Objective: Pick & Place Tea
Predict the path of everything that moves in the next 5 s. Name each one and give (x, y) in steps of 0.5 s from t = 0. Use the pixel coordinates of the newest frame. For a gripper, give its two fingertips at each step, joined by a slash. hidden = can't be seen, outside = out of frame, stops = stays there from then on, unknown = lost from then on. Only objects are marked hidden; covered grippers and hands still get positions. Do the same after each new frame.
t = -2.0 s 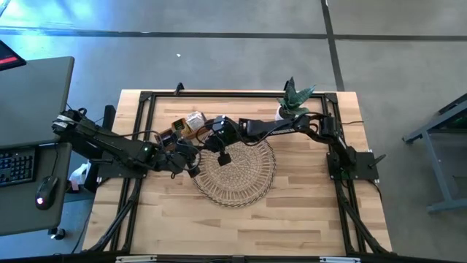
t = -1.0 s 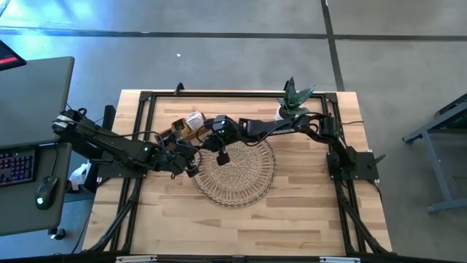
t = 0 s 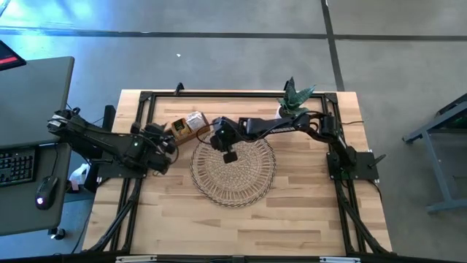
robot's left gripper: (165, 126)/(165, 126) (165, 127)/(165, 127) (167, 131)/(167, 131) (165, 130)/(169, 132) (172, 130)/(177, 133) (173, 131)/(177, 135) (172, 129)/(176, 133) (172, 131)/(176, 135) (158, 124)/(162, 126) (153, 120)/(157, 122) (161, 125)/(165, 128)
robot's right gripper: (214, 147)/(213, 144) (212, 150)/(211, 147) (212, 150)/(210, 147) (209, 151)/(207, 147) (200, 142)/(199, 138) (190, 140)/(188, 132) (174, 135)/(172, 125) (178, 136)/(178, 129) (201, 124)/(201, 124) (226, 106)/(226, 106) (236, 123)/(236, 123)

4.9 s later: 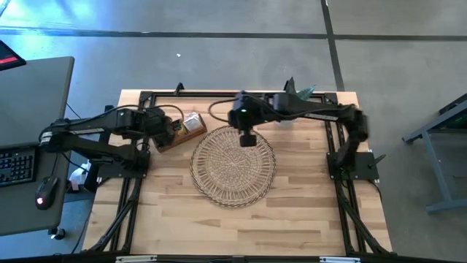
robot's left gripper: (160, 125)/(164, 127) (162, 128)/(168, 133) (164, 131)/(170, 135) (161, 129)/(166, 132) (164, 128)/(169, 131) (164, 129)/(164, 129) (161, 123)/(161, 123) (162, 131)/(162, 131) (170, 133)/(170, 133) (166, 139)/(166, 139) (172, 140)/(172, 140)

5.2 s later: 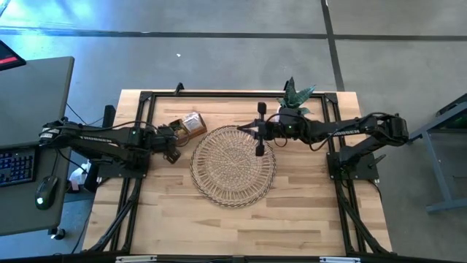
robot's left gripper: (172, 143)/(172, 143) (168, 140)/(171, 143) (166, 129)/(167, 129) (166, 117)/(166, 117) (165, 115)/(166, 116) (165, 115)/(166, 115) (165, 135)/(165, 135) (169, 142)/(169, 142) (168, 141)/(168, 141) (161, 141)/(161, 141) (169, 139)/(169, 139)
robot's right gripper: (237, 129)/(237, 128) (237, 128)/(237, 128) (236, 129)/(236, 129) (197, 136)/(197, 136) (169, 144)/(169, 144) (173, 139)/(173, 139) (191, 114)/(191, 114) (223, 108)/(223, 108) (252, 111)/(252, 111) (266, 109)/(266, 109) (266, 109)/(266, 109)

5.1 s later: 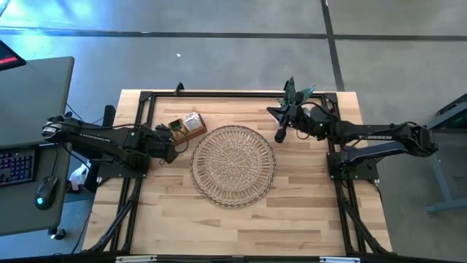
robot's left gripper: (168, 138)/(169, 139) (164, 138)/(170, 143) (163, 140)/(166, 144) (160, 141)/(160, 141) (161, 141)/(165, 145) (161, 140)/(166, 145) (164, 144)/(164, 144) (158, 142)/(158, 142) (159, 137)/(160, 137) (159, 140)/(159, 140) (156, 140)/(157, 141)

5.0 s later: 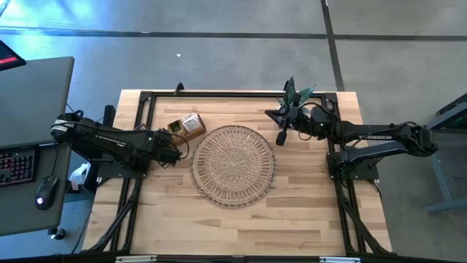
robot's left gripper: (156, 140)/(157, 141) (154, 136)/(158, 140) (155, 131)/(160, 135) (164, 131)/(164, 131) (175, 144)/(175, 145) (169, 139)/(169, 139) (172, 138)/(172, 138) (161, 147)/(161, 147) (163, 137)/(163, 137) (165, 137)/(165, 137) (165, 141)/(165, 141)
robot's right gripper: (264, 112)/(264, 112) (264, 112)/(264, 112) (258, 116)/(258, 115) (221, 138)/(221, 138) (223, 129)/(223, 129) stops

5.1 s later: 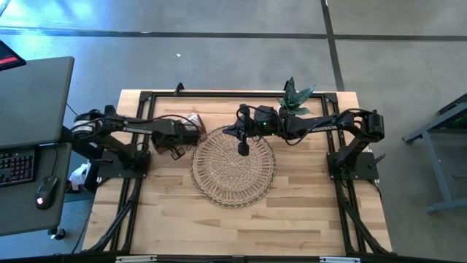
robot's left gripper: (168, 139)/(168, 139) (163, 141)/(163, 141) (171, 138)/(171, 138) (169, 127)/(169, 127) (180, 132)/(180, 132) (188, 146)/(188, 146) (190, 153)/(190, 153) (188, 156)/(188, 156) stops
robot's right gripper: (223, 132)/(223, 131) (223, 132)/(223, 132) (223, 132)/(223, 131) (238, 122)/(238, 122) (277, 123)/(277, 123) (292, 132)/(292, 132) (292, 138)/(292, 138) stops

